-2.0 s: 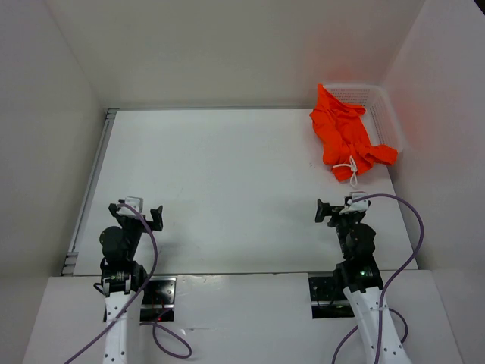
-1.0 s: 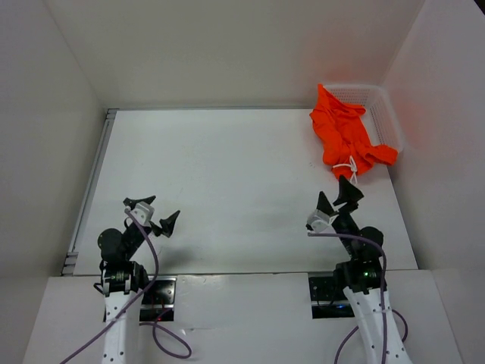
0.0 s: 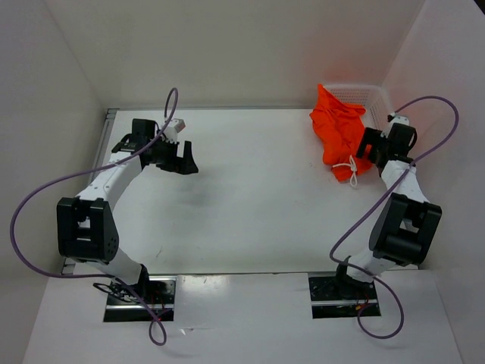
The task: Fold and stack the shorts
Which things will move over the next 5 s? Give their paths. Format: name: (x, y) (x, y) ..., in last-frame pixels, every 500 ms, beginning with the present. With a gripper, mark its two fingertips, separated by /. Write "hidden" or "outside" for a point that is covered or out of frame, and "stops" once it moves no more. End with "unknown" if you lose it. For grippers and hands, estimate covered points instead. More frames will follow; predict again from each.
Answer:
orange shorts: (346, 137) (345, 137) (346, 133) (336, 113) (300, 82) (238, 139) (233, 148) (232, 148) (228, 147) (217, 155) (235, 169)
robot's left gripper: (180, 166)/(198, 170) (181, 167)/(198, 171) (181, 168)/(198, 172) (181, 163)/(198, 168) (166, 153)/(186, 158) (146, 156)/(168, 159) (157, 178)/(177, 179) (160, 180)/(179, 181) (160, 182)/(179, 183) (159, 178)/(178, 179) (179, 186)/(198, 191)
robot's right gripper: (361, 150)/(385, 157) (360, 155)/(365, 156) (374, 132)/(377, 132) (377, 67)/(380, 67) (294, 18)/(297, 16) (276, 80)/(298, 79) (268, 147)/(285, 141) (265, 165)/(282, 161) (266, 157)/(266, 157) (253, 130)/(253, 130) (276, 144)/(276, 144)

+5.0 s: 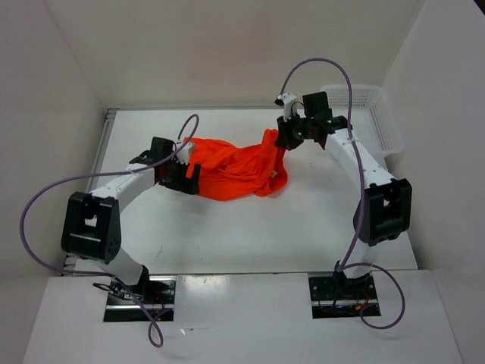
robot's left gripper: (179, 186)/(198, 191) (190, 177)/(206, 183) (186, 174)/(194, 176) (190, 180)/(199, 183) (189, 177)/(199, 180) (192, 175)/(196, 176) (195, 175)/(195, 175) (186, 112)/(204, 116) (190, 168)/(194, 169) (183, 175)/(194, 177) (196, 178)/(196, 178)
robot's right gripper: (276, 144)/(276, 144) (285, 161)/(285, 161) (289, 162)/(289, 162) (289, 164)/(289, 164) (290, 168)/(290, 168) (290, 169)/(290, 169) (291, 171)/(291, 171) (291, 172)/(291, 172) (292, 177)/(292, 177) (293, 180)/(293, 180) (294, 181)/(294, 181)

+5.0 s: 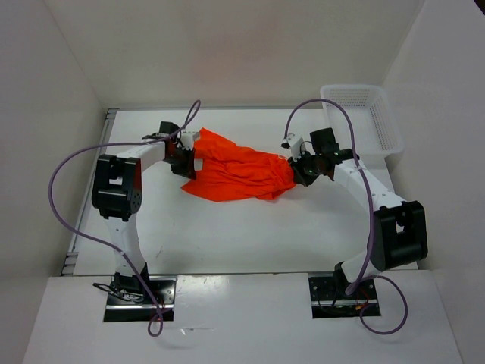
orange shorts: (238, 171) (238, 157) (219, 137) (229, 180) (229, 180) (229, 180) (229, 179) (228, 178) (226, 177) (226, 173) (228, 167)
robot's left gripper: (196, 178)/(196, 178) (166, 136)/(166, 136) (143, 141)/(143, 141) (155, 209)/(161, 208) (157, 209)/(166, 208) (163, 223)/(172, 222) (169, 224)/(169, 224) (162, 201)/(162, 201) (155, 197)/(155, 197) (151, 171)/(151, 171) (143, 161)/(143, 161)
robot's right gripper: (294, 181)/(294, 181) (290, 136)/(290, 136) (287, 148)/(287, 148) (306, 210)/(313, 198) (291, 209)/(298, 201) (284, 212)/(291, 203) (287, 206)/(287, 206) (281, 214)/(289, 204) (275, 211)/(285, 203) (271, 179)/(271, 179) (286, 167)/(286, 167)

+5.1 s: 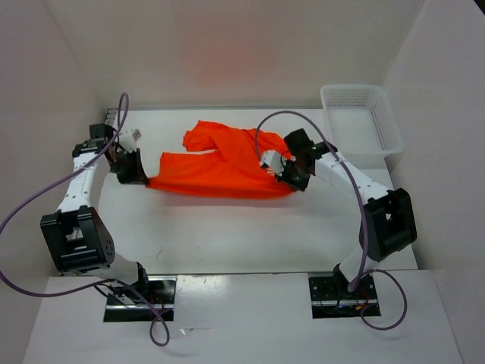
orange shorts: (228, 165) (236, 192) stops
robot's left gripper: (149, 183)/(149, 183) (162, 229)/(162, 229) (157, 190)/(164, 190) (171, 198)/(177, 198) (176, 198)/(178, 198) (170, 192)/(177, 193) (171, 193)/(179, 193) (178, 190)/(180, 190) (177, 187)/(177, 187) (172, 164)/(172, 164) (161, 165)/(173, 165)
robot's right gripper: (294, 188)/(294, 188) (311, 219)/(311, 216) (306, 208)/(309, 192) (295, 204)/(300, 189) (296, 212)/(301, 197) (296, 212)/(301, 198) (297, 214)/(302, 199) (297, 215)/(302, 200) (303, 222)/(306, 208) (301, 218)/(305, 199) (299, 194)/(310, 175)

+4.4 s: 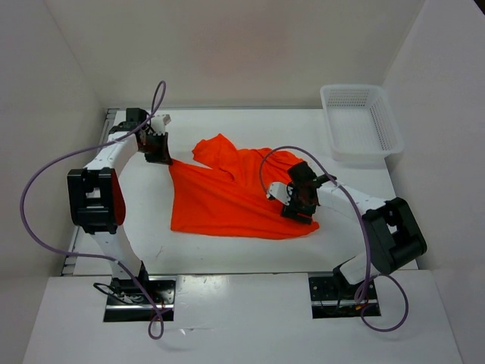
orange shorts: (237, 194) (237, 194) (237, 194) (237, 194) (237, 195) (234, 199) (232, 199) (232, 199) (231, 200) (230, 202) (228, 203)
robot's left gripper: (172, 163)/(172, 163) (165, 169)/(175, 169) (161, 200)/(174, 201) (167, 223)/(177, 224) (172, 228)/(172, 228) (144, 239)/(153, 242) (172, 153)/(184, 155) (194, 154)/(204, 156) (205, 158)/(205, 158) (182, 176)/(182, 176) (171, 165)/(184, 167)
robot's right gripper: (302, 221)/(306, 203) (294, 202)/(303, 182) (309, 216)/(316, 196) (310, 224)/(314, 204) (311, 225)/(313, 205) (292, 192)/(301, 171) (285, 164)/(299, 152) (292, 160)/(307, 150) (293, 160)/(308, 149) (295, 163)/(299, 160) (284, 161)/(284, 161)

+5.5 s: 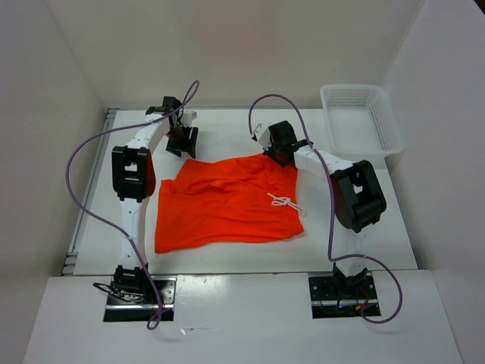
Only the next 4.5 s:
orange shorts: (227, 203) (227, 202) (224, 194) (219, 192) stops
robot's left gripper: (183, 157)/(195, 158) (200, 169)/(200, 169) (182, 120)/(182, 120) (179, 177)/(184, 178) (168, 146)/(176, 146) (183, 152)/(192, 153) (182, 151)/(191, 152) (184, 156)/(194, 156) (182, 155)/(192, 155) (190, 154)/(190, 154)
robot's right gripper: (283, 158)/(283, 158) (283, 157)/(283, 157) (285, 144)/(285, 144) (271, 165)/(271, 165) (271, 175)/(271, 175) stops

